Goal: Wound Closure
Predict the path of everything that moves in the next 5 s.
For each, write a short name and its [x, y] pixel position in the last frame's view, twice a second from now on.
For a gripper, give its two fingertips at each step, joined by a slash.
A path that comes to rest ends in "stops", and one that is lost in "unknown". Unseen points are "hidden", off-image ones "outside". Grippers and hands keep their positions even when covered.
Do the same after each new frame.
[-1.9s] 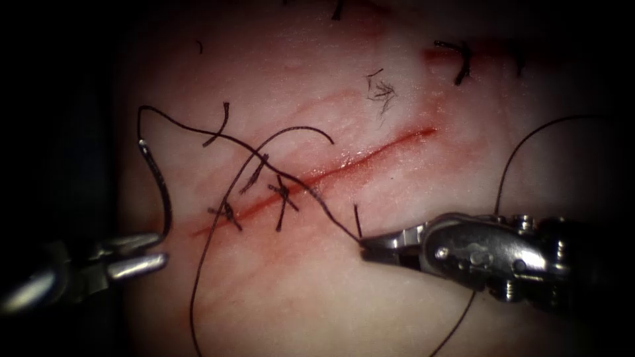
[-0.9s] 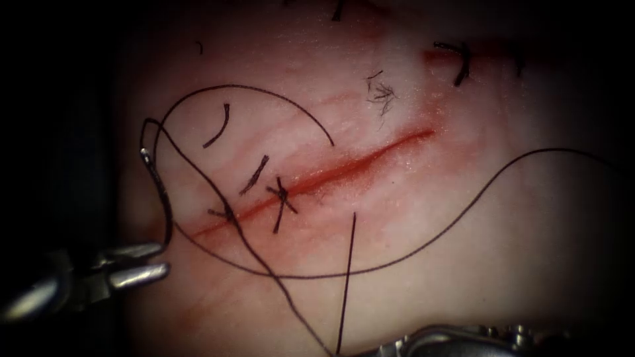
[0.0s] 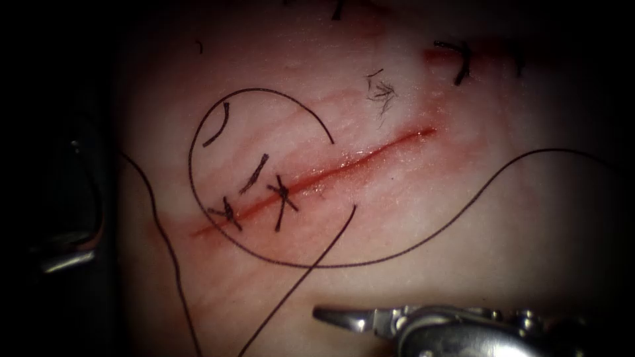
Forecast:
curved suture needle: [96, 196] [91, 191] [98, 193] [101, 194] [105, 196] [112, 197] [131, 197] [128, 197] stops
long black suture thread: [308, 215] [305, 214] [305, 215] [306, 216] [307, 217] [313, 219] [331, 229] [315, 240] stops
left gripper: [93, 239]/[95, 256] [94, 230]/[98, 249] [103, 233]/[107, 252] [107, 234]/[111, 253] [110, 236]/[114, 254] [118, 239]/[123, 257] [139, 246]/[144, 267] [136, 247]/[141, 268] stops
right gripper: [314, 312]/[322, 356] [366, 177]/[370, 242] [330, 197]/[341, 254] [338, 219]/[346, 259] [346, 241]/[350, 264] [352, 259]/[353, 269] outside outside [371, 208]/[385, 284] [349, 198]/[366, 254] [344, 201]/[354, 234]

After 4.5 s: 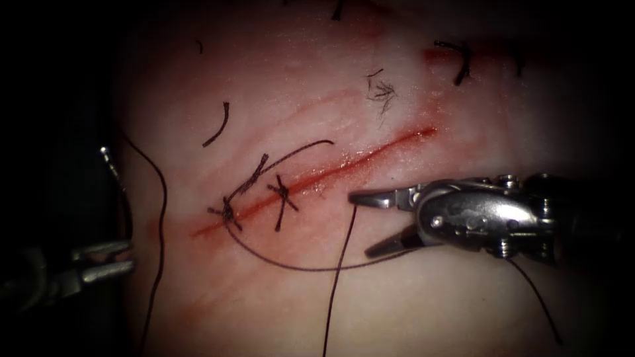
long black suture thread: [312, 240] [311, 240] [311, 240] [269, 233] [267, 202] [277, 187] [277, 186] [277, 186] [279, 186] [281, 186] [284, 188]
right gripper: [349, 198]/[366, 254] [344, 201]/[354, 234] [338, 203]/[341, 213] [347, 275]/[350, 286] outside outside [357, 238]/[378, 307] [352, 210]/[368, 262] [336, 214]/[342, 237] [338, 211]/[341, 224] [345, 262]/[349, 273]

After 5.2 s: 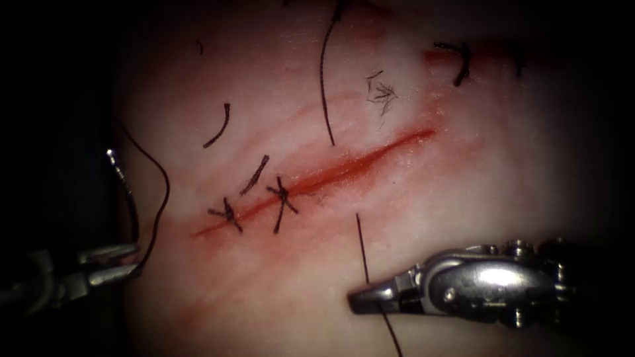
long black suture thread: [286, 188] [291, 190] [288, 196] [287, 199] [289, 200] [292, 200] [294, 200] [292, 200] [280, 208] [280, 213] [282, 214]
right gripper: [348, 297]/[352, 308] [360, 350]/[364, 356] [358, 339]/[369, 356] [349, 277]/[366, 317] [346, 194]/[363, 250] [333, 216]/[338, 233] [337, 215]/[341, 226] [336, 231]/[341, 242] [341, 262]/[347, 282] [354, 216]/[367, 276] [419, 124]/[422, 189]

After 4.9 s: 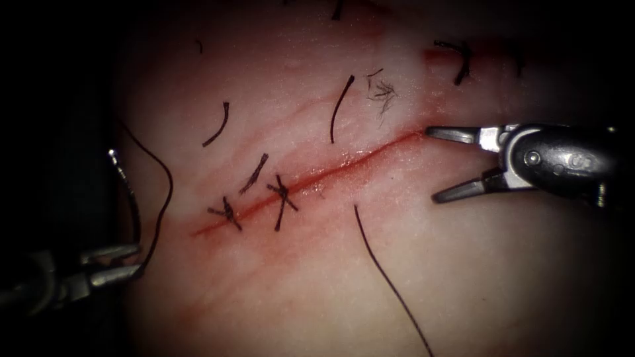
curved suture needle: [131, 198] [134, 198] [136, 199] [137, 199] [137, 199] [137, 199] [138, 192] [159, 150] [191, 83] [213, 34] [192, 54]
long black suture thread: [282, 214] [283, 214] [284, 214] [283, 215] [282, 216] [282, 216] [280, 211] [272, 208] [261, 207] [252, 207] [255, 209]
left gripper: [140, 249]/[144, 270] [143, 249]/[147, 270] [145, 250]/[149, 270] [146, 250]/[150, 271] [146, 250]/[150, 271] [146, 250]/[150, 271] [147, 242]/[151, 264] [165, 189]/[173, 215] [195, 105]/[209, 138] [223, 43]/[241, 85] [248, 68]/[263, 128]
right gripper: [426, 131]/[433, 198] [391, 95]/[380, 150] [353, 78]/[334, 126] [328, 81]/[315, 112] [312, 87]/[310, 96] [300, 83]/[298, 92] [285, 70]/[283, 79] [322, 65]/[317, 86] [392, 66]/[383, 106] [448, 68]/[435, 123] [446, 71]/[434, 125]

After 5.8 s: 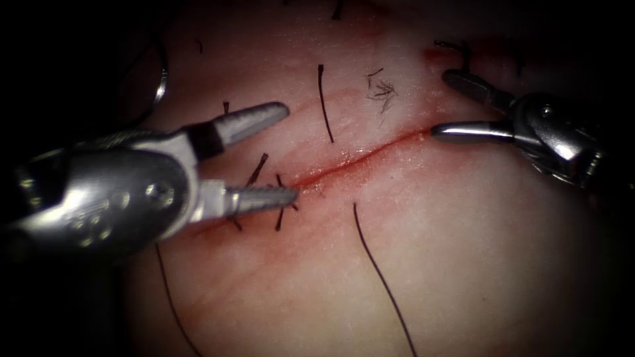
long black suture thread: [258, 213] [258, 213] [258, 213] [258, 213] [254, 213] [248, 213] stops
left gripper: [288, 109]/[298, 196] [386, 254]/[372, 312] [430, 310]/[412, 353] [429, 319]/[420, 337] [398, 297]/[394, 303] [366, 278]/[362, 285] [352, 276]/[349, 284] [353, 280]/[350, 288] [371, 271]/[367, 282] [376, 257]/[370, 282] [377, 245]/[368, 284]
right gripper: [443, 75]/[432, 130] [443, 75]/[432, 130] [442, 77]/[430, 131] [440, 82]/[428, 138] [418, 107]/[412, 173] [360, 156]/[367, 228] [294, 189]/[312, 256] [282, 219]/[290, 247] [293, 217]/[297, 238] [296, 215]/[300, 235] [297, 213]/[299, 232]

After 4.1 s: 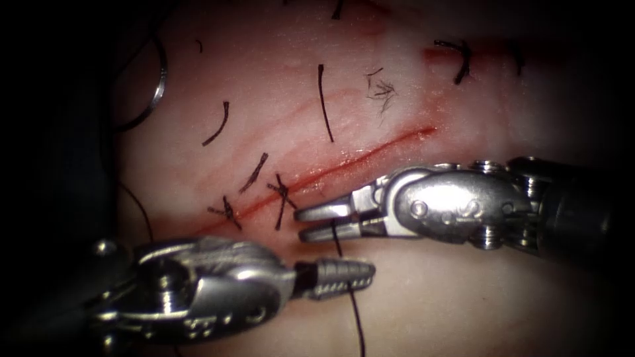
long black suture thread: [248, 213] [248, 213] [248, 213] [256, 210] [273, 206] [282, 204] [283, 204] [278, 203] [271, 200] [249, 194] [229, 191]
left gripper: [375, 269]/[371, 281] [376, 254]/[369, 282] [378, 244]/[369, 285] [387, 249]/[377, 295] [411, 274]/[398, 319] [435, 290]/[420, 332] [457, 305]/[436, 346] [445, 305]/[426, 337] [396, 280]/[388, 296] [302, 290]/[299, 298] [223, 312]/[220, 319]
right gripper: [296, 215]/[300, 236] [296, 215]/[300, 235] [297, 212]/[299, 229] [316, 186]/[316, 198] [340, 141]/[339, 152] [340, 126]/[339, 137] [337, 126]/[336, 137] [336, 130]/[335, 141] [336, 138]/[335, 147] [356, 145]/[354, 184] [368, 128]/[367, 178]

